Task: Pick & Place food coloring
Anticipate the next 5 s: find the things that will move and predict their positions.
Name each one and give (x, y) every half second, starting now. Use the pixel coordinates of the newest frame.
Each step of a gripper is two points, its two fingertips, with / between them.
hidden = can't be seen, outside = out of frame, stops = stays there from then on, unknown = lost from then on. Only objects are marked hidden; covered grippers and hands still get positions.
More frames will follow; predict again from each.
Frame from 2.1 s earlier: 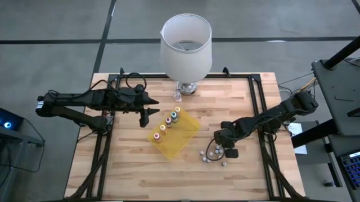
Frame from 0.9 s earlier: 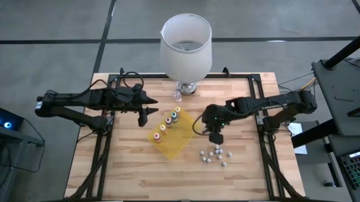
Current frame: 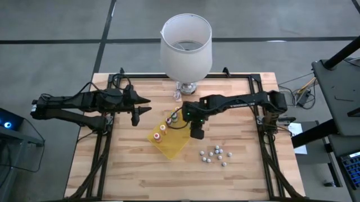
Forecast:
robot's left gripper: (150, 101)/(151, 106) (147, 98)/(148, 104) (144, 96)/(145, 102) stops
robot's right gripper: (192, 127)/(192, 125) (185, 122)/(185, 121) (183, 120)/(184, 119) (185, 120)/(185, 119) (184, 120)/(184, 119) (184, 121)/(185, 120) (183, 122)/(185, 119) (183, 120)/(185, 116) (191, 122)/(193, 118) (199, 136)/(200, 131) (210, 142)/(212, 136)

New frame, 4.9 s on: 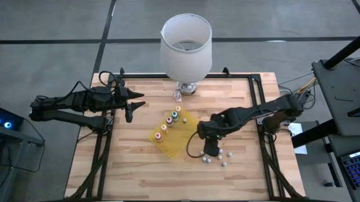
robot's left gripper: (143, 95)/(145, 100) (144, 98)/(145, 101) (136, 105)/(136, 105) (136, 107)/(136, 107) (142, 112)/(142, 112) (145, 116)/(145, 116) stops
robot's right gripper: (207, 142)/(208, 137) (219, 139)/(220, 134) (220, 139)/(221, 136) (219, 138)/(219, 136) (218, 138)/(219, 136) (218, 138)/(219, 136) (218, 138)/(219, 136) (220, 141)/(220, 139) (220, 145)/(220, 139) (219, 146)/(222, 140) (218, 144)/(224, 142)

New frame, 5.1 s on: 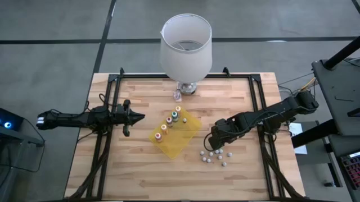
robot's right gripper: (218, 144)/(223, 142) (213, 146)/(218, 144) (213, 147)/(218, 145) (215, 148)/(221, 146) (216, 148)/(221, 146) (217, 147)/(220, 146) (217, 147)/(219, 147) (217, 147)/(219, 146) (210, 146)/(212, 145) (207, 139)/(208, 137) (204, 132)/(205, 130)

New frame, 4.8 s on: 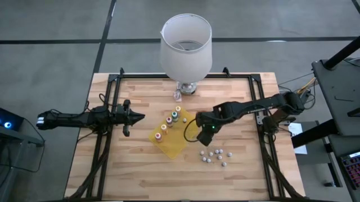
robot's right gripper: (205, 134)/(206, 133) (203, 130)/(204, 129) (199, 127)/(200, 125) (192, 121)/(193, 120) (192, 122)/(193, 120) (192, 121)/(193, 120) (194, 121)/(195, 119) (193, 122)/(194, 121) (191, 122)/(192, 121) stops

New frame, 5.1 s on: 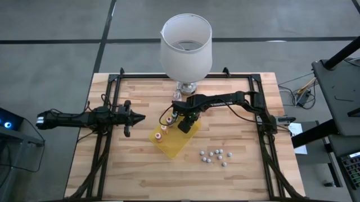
robot's right gripper: (189, 122)/(190, 121) (189, 122)/(190, 120) (189, 123)/(191, 120) (189, 122)/(191, 119) (188, 122)/(190, 119) (189, 123)/(191, 119) (190, 125)/(192, 122) (195, 127)/(197, 123) (202, 128)/(203, 123) (212, 129)/(212, 124) (219, 131)/(218, 128)

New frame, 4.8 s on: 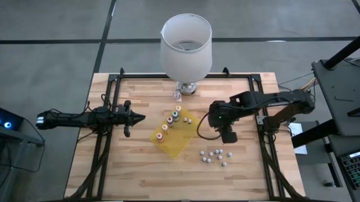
robot's right gripper: (216, 131)/(215, 126) (222, 129)/(222, 129) (229, 139)/(229, 139) (231, 149)/(231, 149) (235, 154)/(235, 154) (235, 154)/(235, 154) (234, 153)/(234, 153) (234, 155)/(232, 152) (232, 155)/(229, 150) stops

